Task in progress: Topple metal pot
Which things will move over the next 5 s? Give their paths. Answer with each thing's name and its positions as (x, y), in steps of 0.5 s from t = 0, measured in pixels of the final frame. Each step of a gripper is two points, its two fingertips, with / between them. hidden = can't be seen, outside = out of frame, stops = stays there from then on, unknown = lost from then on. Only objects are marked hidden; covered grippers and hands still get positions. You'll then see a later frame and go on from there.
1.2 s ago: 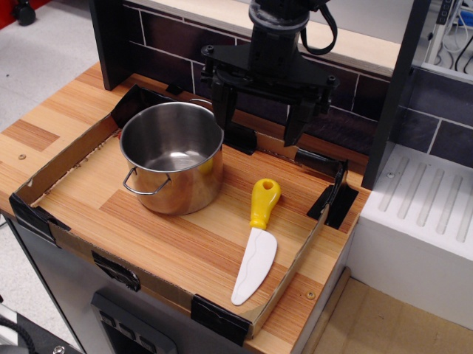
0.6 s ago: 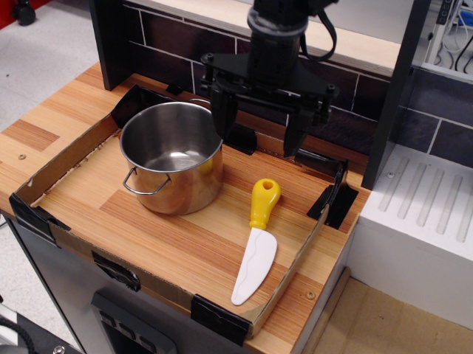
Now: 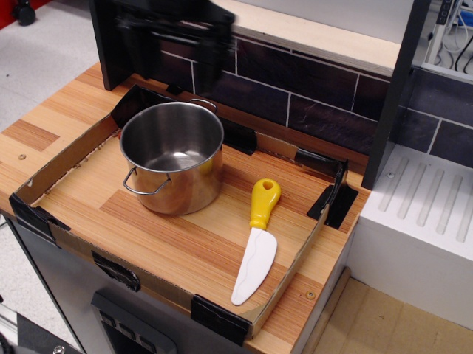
metal pot: (172, 157) (172, 157) (172, 157) (172, 157) (176, 160) (176, 157) (160, 139) (130, 112) (107, 110) (110, 122) (118, 139)
black robot gripper: (145, 77)/(206, 90) (117, 73)/(168, 89) (125, 94)/(170, 111) (132, 115)/(172, 133) (140, 129)/(161, 139) (136, 129)/(146, 134) (116, 108)/(125, 113) (83, 74)/(93, 80) (61, 72)/(71, 80) (70, 78)/(83, 90) (81, 94)/(94, 108)

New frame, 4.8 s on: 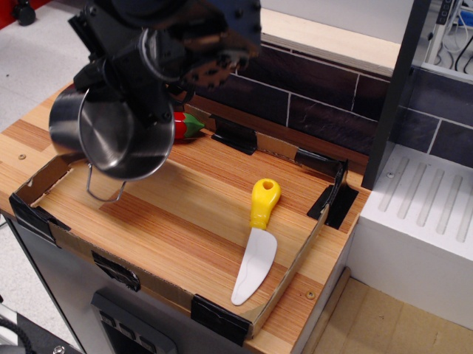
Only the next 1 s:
metal pot: (112, 131) (126, 151) (136, 167)
black robot gripper: (76, 84)/(89, 98) (89, 108)/(102, 123) (95, 113)/(111, 133)

